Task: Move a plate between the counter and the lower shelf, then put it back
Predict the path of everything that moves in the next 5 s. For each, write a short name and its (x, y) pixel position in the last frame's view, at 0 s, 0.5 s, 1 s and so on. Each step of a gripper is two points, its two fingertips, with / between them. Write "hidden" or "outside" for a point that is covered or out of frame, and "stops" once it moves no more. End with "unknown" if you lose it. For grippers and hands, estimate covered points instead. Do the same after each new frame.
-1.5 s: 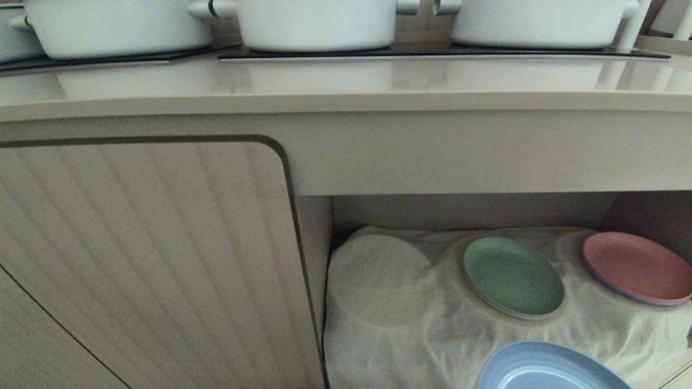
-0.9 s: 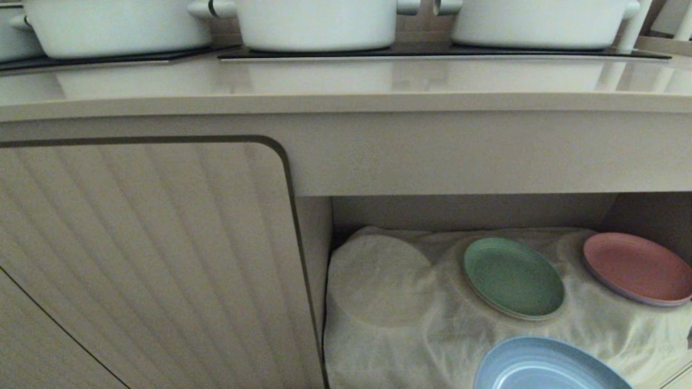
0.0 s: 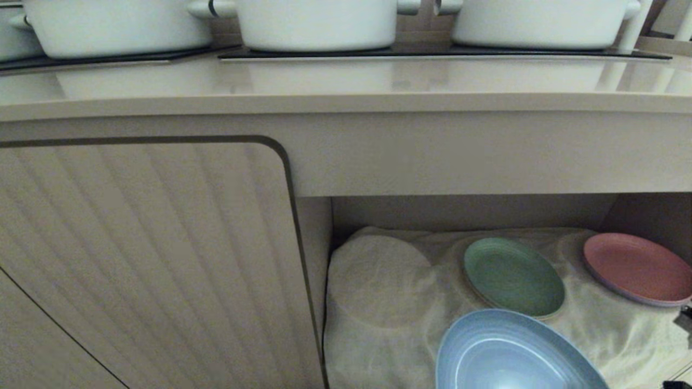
blue plate: (521, 374) (490, 359) (458, 344) (428, 324) (410, 300) (401, 292) (392, 283) (385, 279) stops
robot's right gripper: outside (566, 380)/(569, 382) (519, 360)/(522, 362) (483, 329)/(486, 330) (460, 307)/(462, 308) (448, 297)/(450, 298) (437, 288)/(439, 289) (429, 287)/(431, 289) stops

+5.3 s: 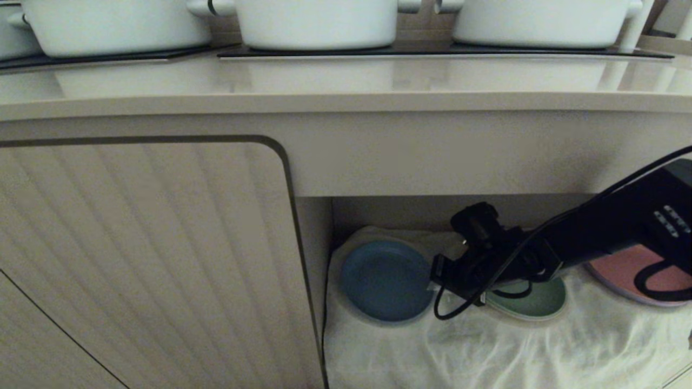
robot's right gripper: (431, 289)/(433, 290) (424, 282)/(448, 294) (423, 284)/(459, 301) (434, 297)/(477, 313) (452, 314)/(501, 326) (490, 349)/(518, 354) outside (638, 385)/(640, 385) outside outside outside

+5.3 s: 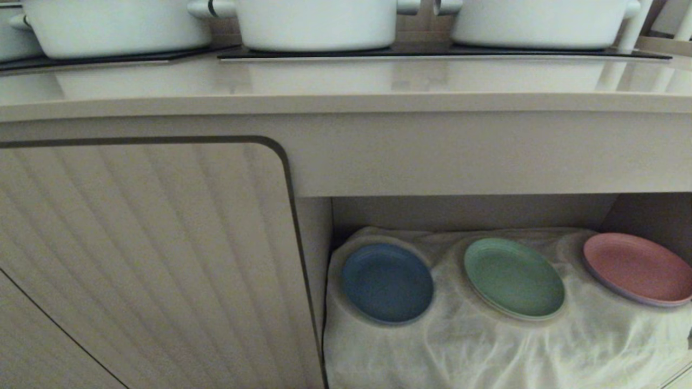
robot's right gripper: outside outside outside outside outside outside outside outside outside outside outside/(616, 388)

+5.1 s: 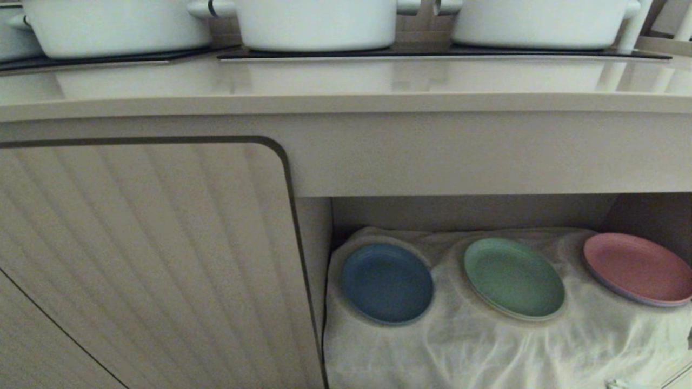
robot's right gripper: outside/(608, 388) (555, 373)/(556, 372) (496, 339)/(497, 338) (464, 321)/(465, 320) (440, 312)/(441, 311) (439, 304)/(440, 304) (438, 301)/(439, 301) (430, 301)/(450, 297) (421, 298)/(452, 294) (413, 297)/(447, 294) (407, 297)/(443, 293)

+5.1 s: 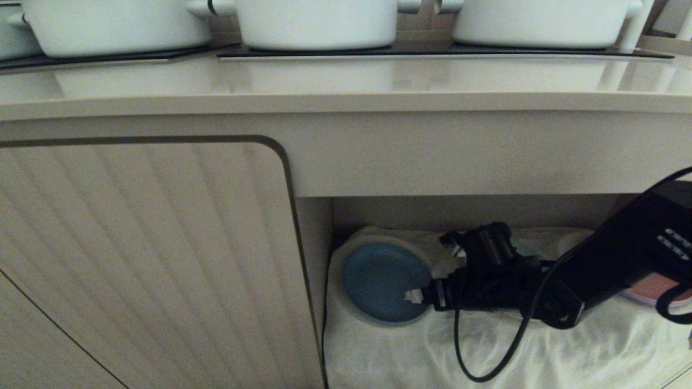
blue plate: (387, 283) (387, 283) (387, 283) (387, 283) (387, 283) (387, 283) (388, 286) (388, 291) (388, 297) (395, 316) (402, 322)
robot's right gripper: (406, 297)/(442, 293) (400, 302)/(436, 296) (399, 297)/(436, 294) (399, 294)/(436, 291) (401, 293)/(439, 290) (404, 293)/(436, 291) (418, 293)/(424, 293) (423, 295)/(425, 295) (428, 298)/(431, 297) (437, 305)/(440, 305) (444, 303)/(446, 303)

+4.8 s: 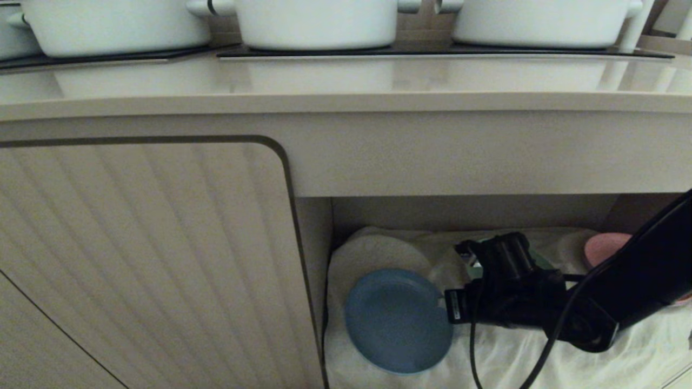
blue plate: (399, 321) (407, 324) (418, 330) (434, 332) (449, 343) (474, 351) (493, 361) (505, 373) (512, 381) stops
robot's right gripper: (441, 305)/(443, 304) (449, 303)/(451, 303) (461, 308)/(464, 308) (477, 312)/(480, 312) (497, 329)/(500, 329) (527, 347)/(530, 347) (551, 363)/(554, 364) (572, 385)/(575, 385) outside stops

